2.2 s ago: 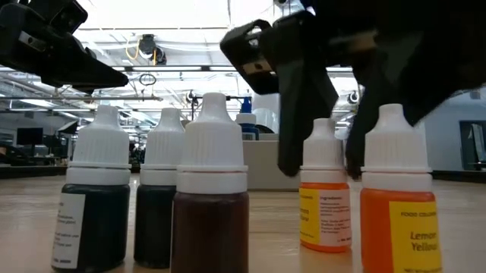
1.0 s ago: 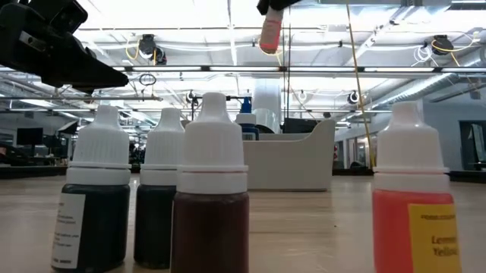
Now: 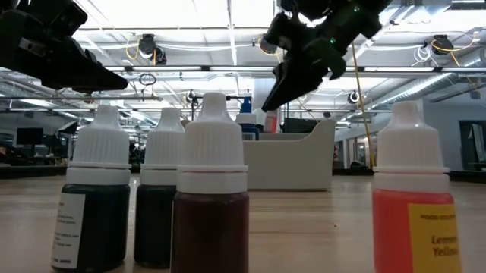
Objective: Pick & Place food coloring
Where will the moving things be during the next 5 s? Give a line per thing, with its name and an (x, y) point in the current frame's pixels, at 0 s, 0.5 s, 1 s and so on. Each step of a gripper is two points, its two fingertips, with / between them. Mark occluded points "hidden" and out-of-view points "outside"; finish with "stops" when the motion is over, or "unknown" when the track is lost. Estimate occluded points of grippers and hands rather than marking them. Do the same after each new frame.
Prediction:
orange food coloring bottle: (272, 118) (266, 136) hidden hidden hidden hidden hidden hidden hidden hidden hidden
robot's left gripper: (129, 83)/(126, 82) (129, 83)/(126, 81) (129, 83)/(127, 81) (129, 83)/(126, 81) (129, 83)/(126, 81) (130, 77)/(128, 75) (134, 56)/(132, 53) (140, 30)/(137, 26) outside outside outside
robot's right gripper: (270, 105)/(269, 105) (261, 126)/(260, 126) (265, 148)/(264, 147) (262, 141)/(261, 140) (285, 74)/(283, 76) (340, 54)/(340, 54) (358, 65)/(358, 65) (360, 74)/(360, 74) stops

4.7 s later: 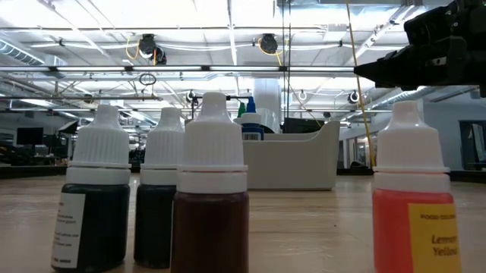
small dark purple food coloring bottle: hidden hidden hidden hidden hidden hidden hidden (286, 53) (294, 102) (303, 121) hidden
robot's left gripper: outside outside outside outside outside outside outside (288, 45)/(288, 43) (301, 103)/(300, 102) (314, 127)/(314, 127) (313, 150)/(313, 151)
robot's right gripper: (359, 73)/(359, 73) (359, 74)/(359, 74) (359, 74)/(359, 74) (360, 74)/(360, 74) (359, 74)/(359, 74) (359, 74)/(359, 74) (360, 75)/(360, 75) (363, 92)/(363, 92) stops

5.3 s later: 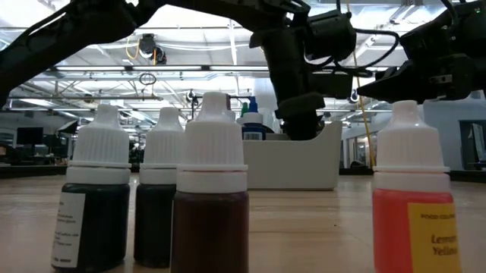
robot's left gripper: (314, 163)/(314, 164) (314, 162)/(314, 164) (303, 112)/(305, 115) outside (148, 4)/(148, 4) (136, 40)/(136, 40) (127, 54)/(127, 54) (132, 56)/(132, 56) (133, 48)/(133, 48) (127, 37)/(127, 37) (113, 45)/(113, 45)
robot's right gripper: (364, 94)/(364, 94) (364, 93)/(364, 93) (364, 93)/(364, 93) (363, 88)/(363, 88) (362, 83)/(362, 83) (361, 79)/(361, 79) (360, 76)/(360, 76) (360, 73)/(360, 73) (360, 75)/(360, 75) (359, 63)/(359, 63) (358, 50)/(358, 50)

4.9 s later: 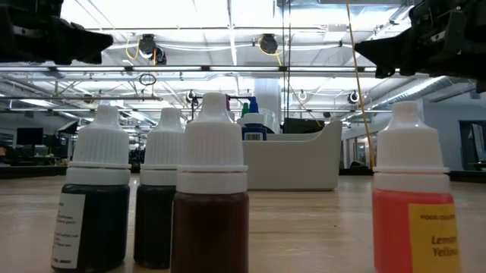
robot's left gripper: (114, 39)/(114, 39) (116, 78)/(116, 78) (120, 76)/(118, 76) (120, 76)/(118, 75) (120, 75)/(118, 74) (121, 69)/(119, 68) (121, 66)/(119, 65) stops
robot's right gripper: (358, 50)/(358, 50) (361, 46)/(361, 46) (355, 40)/(355, 40) outside outside outside outside outside/(317, 46) (416, 59)/(335, 92) (424, 99)/(341, 118) (424, 142)/(360, 147)

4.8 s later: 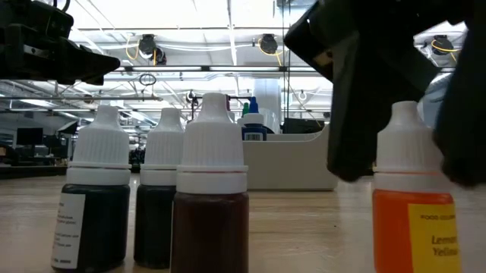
lemon yellow food coloring bottle: (413, 202) (425, 204) (326, 14) hidden (369, 31) (337, 57) (307, 105) hidden hidden hidden hidden
white plastic bin: (266, 159) (266, 159) (266, 159) (266, 159) (266, 159) (266, 159) (266, 159) (266, 159) (266, 159) (298, 159) (301, 159)
robot's right gripper: (425, 140)/(353, 146) (406, 146)/(376, 148) outside outside (374, 31)/(371, 35) (316, 33)/(315, 37) (295, 96)/(296, 97) (299, 130)/(301, 130) (299, 136)/(300, 136) (311, 155)/(312, 154) (311, 155)/(313, 154)

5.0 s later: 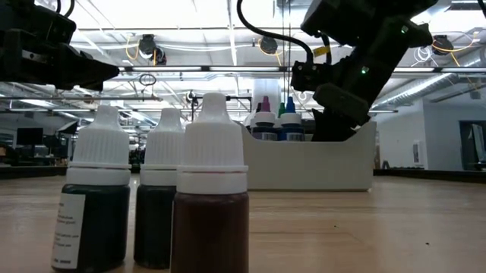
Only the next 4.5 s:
robot's left gripper: (120, 71)/(118, 70) (120, 71)/(118, 70) (121, 70)/(118, 69) (124, 67)/(123, 66) (125, 62)/(123, 61) (120, 60)/(118, 57) (116, 7)/(116, 7) outside outside (134, 85)/(88, 34)
robot's right gripper: (311, 155)/(313, 154) (311, 153)/(313, 152) (332, 105)/(333, 107) (336, 26)/(336, 26) (373, 17)/(373, 17) (384, 36)/(384, 36) (384, 43)/(384, 43) (384, 43)/(384, 43) (384, 45)/(384, 45) (385, 50)/(384, 50)

